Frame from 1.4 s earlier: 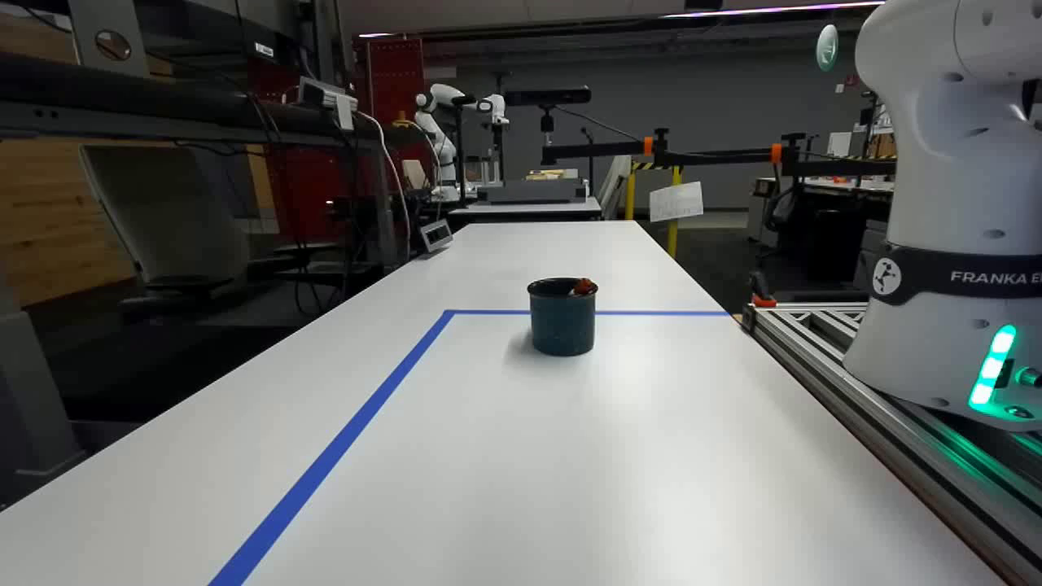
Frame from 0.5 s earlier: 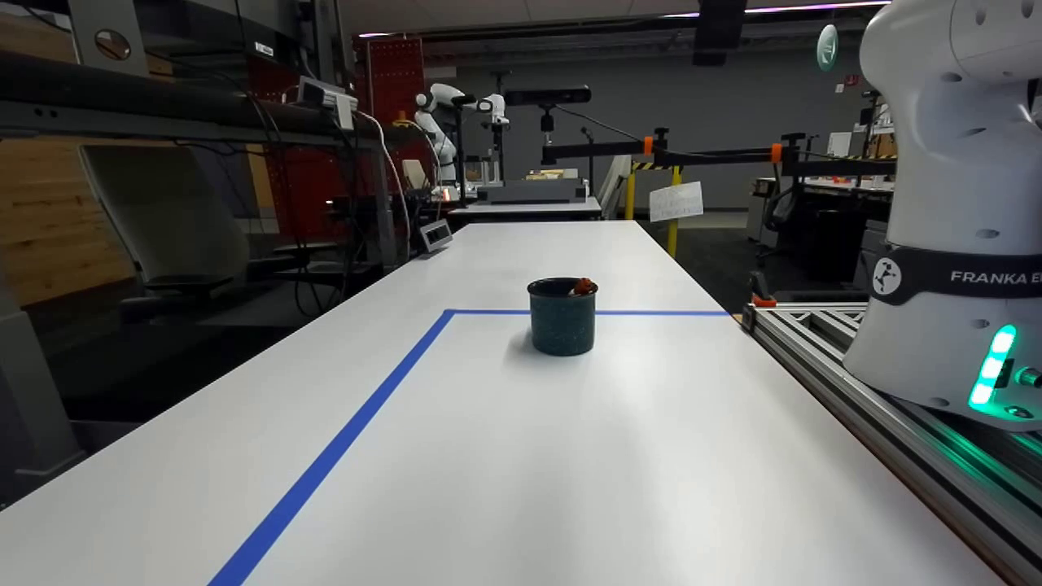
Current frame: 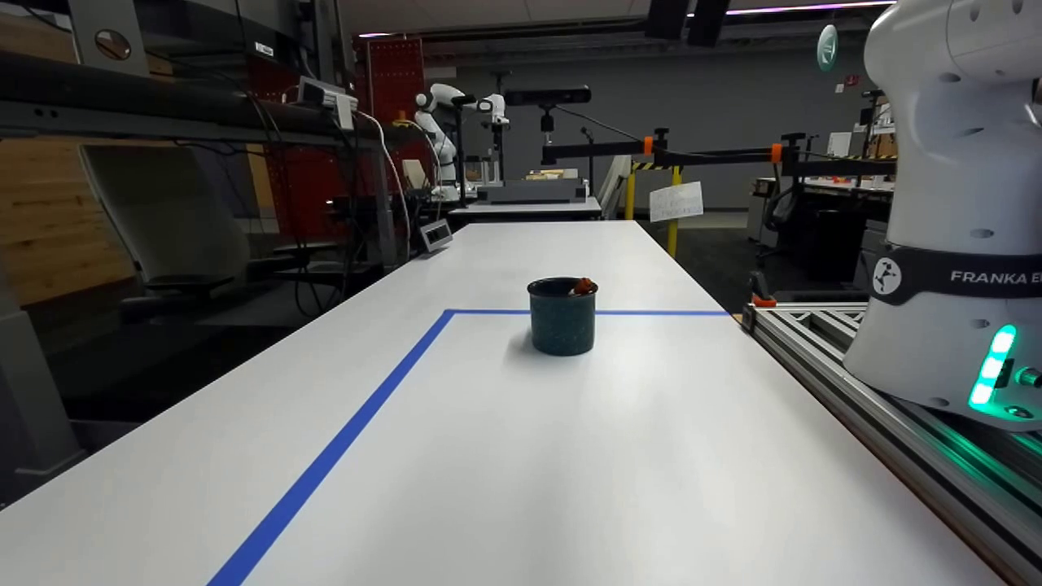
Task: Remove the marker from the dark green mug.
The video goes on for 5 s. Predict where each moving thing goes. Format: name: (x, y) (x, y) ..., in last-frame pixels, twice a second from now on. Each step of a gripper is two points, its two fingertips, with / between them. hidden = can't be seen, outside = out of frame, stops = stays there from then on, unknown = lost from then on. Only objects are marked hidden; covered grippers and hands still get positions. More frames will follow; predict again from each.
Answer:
gripper: (696, 48)/(661, 45) (683, 52)/(641, 55) (673, 60)/(621, 66) (651, 78)/(597, 87) (638, 99)/(579, 115) (640, 107)/(575, 126) (631, 101)/(567, 126) (602, 116)/(540, 142) (591, 151)/(532, 174) (591, 174)/(533, 197) (568, 185)/(510, 204)

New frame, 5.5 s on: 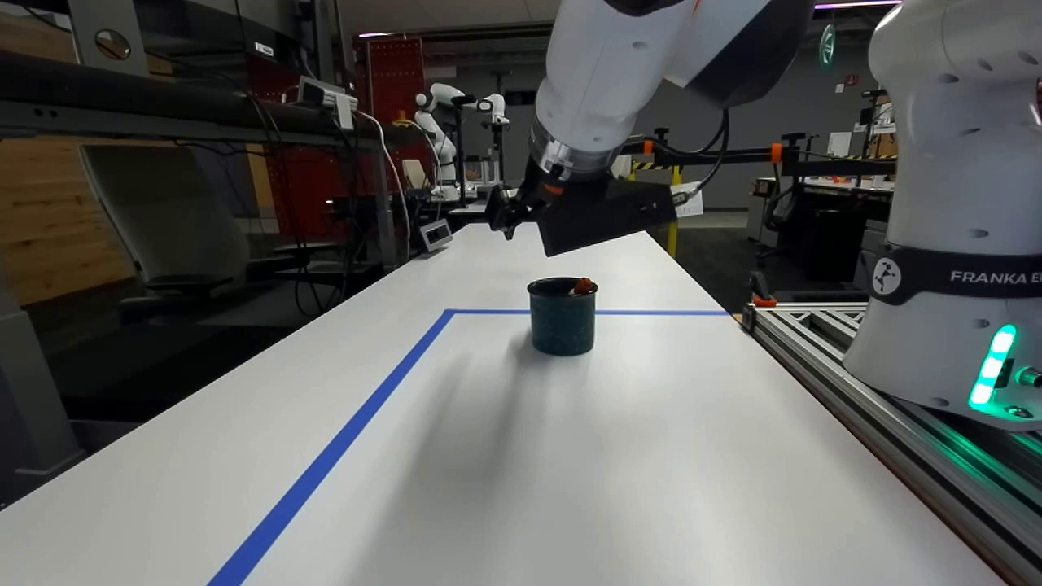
marker with red-brown cap: (568, 309) hidden hidden hidden hidden hidden hidden hidden hidden hidden (537, 219)
gripper: (564, 217)/(506, 232) (573, 238)/(515, 252) (574, 261)/(517, 274) (587, 270)/(532, 285) (605, 271)/(557, 284) (587, 274)/(571, 278) (585, 273)/(554, 282) (572, 278)/(556, 282) (569, 284)/(557, 288) (558, 257)/(545, 261) (545, 190)/(531, 194)

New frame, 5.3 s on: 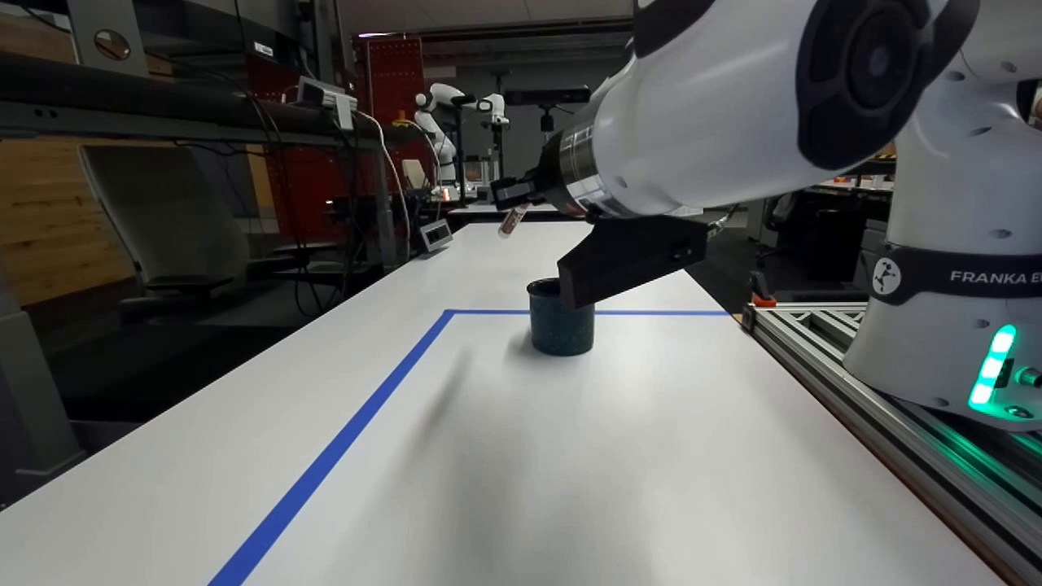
marker with red-brown cap: (521, 208) (488, 247) (452, 272) (439, 297) (452, 316) (461, 327) (465, 334) (468, 337) (469, 339) (464, 358) (456, 368)
gripper: (526, 192)/(512, 195) (490, 233)/(477, 236) (455, 257)/(441, 261) (445, 279)/(431, 283) (458, 298)/(446, 302) (464, 307)/(452, 312) (471, 317)/(459, 323) (472, 322)/(461, 328) (472, 326)/(462, 332) (476, 319)/(453, 332) (505, 271)/(450, 290)

